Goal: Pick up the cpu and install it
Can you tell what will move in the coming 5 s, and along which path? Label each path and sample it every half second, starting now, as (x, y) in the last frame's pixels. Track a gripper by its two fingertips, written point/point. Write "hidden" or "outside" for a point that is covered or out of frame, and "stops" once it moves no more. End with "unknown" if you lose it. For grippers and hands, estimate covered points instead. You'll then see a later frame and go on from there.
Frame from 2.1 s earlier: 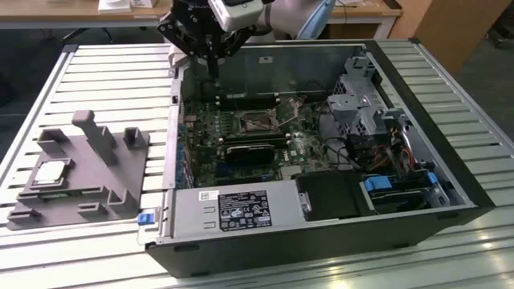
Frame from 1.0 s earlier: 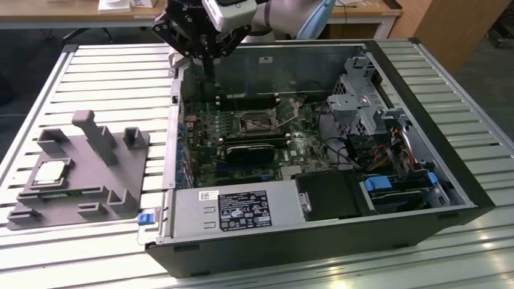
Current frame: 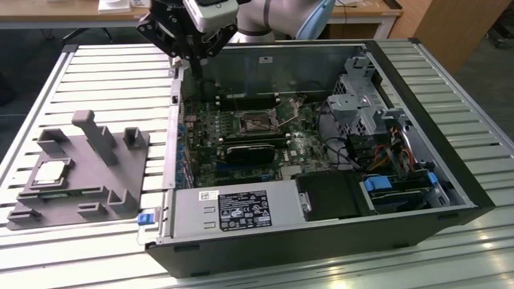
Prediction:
black robot gripper: (195, 77)/(200, 76) (194, 77)/(198, 76) (191, 78)/(196, 77) (188, 79)/(193, 78) (178, 80)/(183, 79) (169, 81)/(174, 80) (160, 82)/(165, 81) (151, 82)/(157, 82) (143, 84)/(148, 83) (134, 85)/(140, 84) (126, 86)/(132, 86)

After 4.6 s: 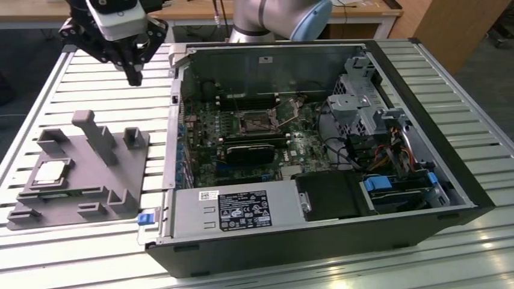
black robot gripper: (133, 85)/(138, 84) (124, 87)/(131, 86) (116, 88)/(123, 88) (108, 91)/(115, 90) (100, 95)/(106, 94) (90, 98)/(96, 97) (79, 100)/(85, 99) (65, 101)/(71, 100) (53, 102)/(59, 102) (44, 105)/(50, 104) (36, 107)/(42, 106)

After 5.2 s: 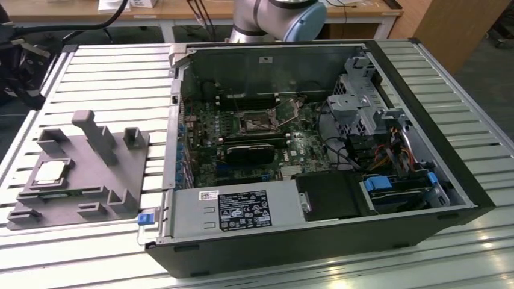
black robot gripper: (33, 108)/(39, 108) (20, 112)/(27, 111) (7, 114)/(13, 114) (0, 117)/(2, 116) outside outside outside outside outside outside outside

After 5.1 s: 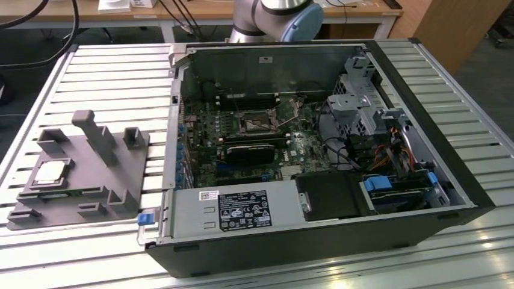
black robot gripper: outside outside outside (0, 140)/(8, 137) (0, 145)/(20, 142) (0, 148)/(26, 145) (0, 151)/(31, 148) (1, 154)/(36, 150) (1, 156)/(41, 153) (2, 158)/(45, 155) (4, 160)/(46, 157)

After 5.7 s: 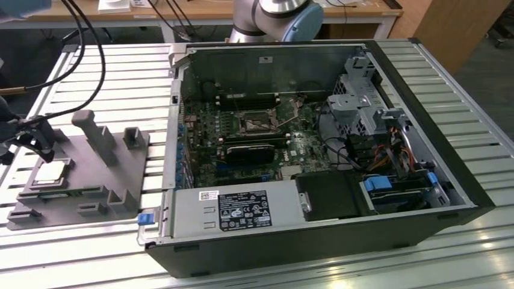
black robot gripper: (7, 163)/(49, 160) (9, 165)/(50, 162) (11, 167)/(53, 164) (14, 169)/(55, 166) (17, 170)/(57, 168) (19, 172)/(59, 169) (20, 174)/(61, 171) (22, 175)/(63, 173) (26, 177)/(64, 174) stops

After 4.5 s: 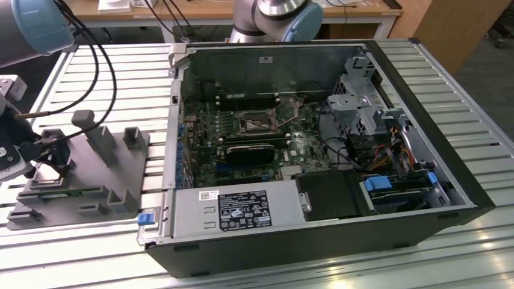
silver square CPU: (50, 171) (50, 171) (50, 171) (50, 171) (50, 171) (49, 171) (48, 170) (46, 169) (43, 166) stops
black robot gripper: (30, 177)/(64, 175) (30, 177)/(64, 175) (31, 177)/(64, 175) (31, 177)/(64, 175) (33, 177)/(63, 174) (33, 177)/(63, 174) (32, 176)/(63, 174) (30, 174)/(61, 172) (27, 172)/(59, 169) stops

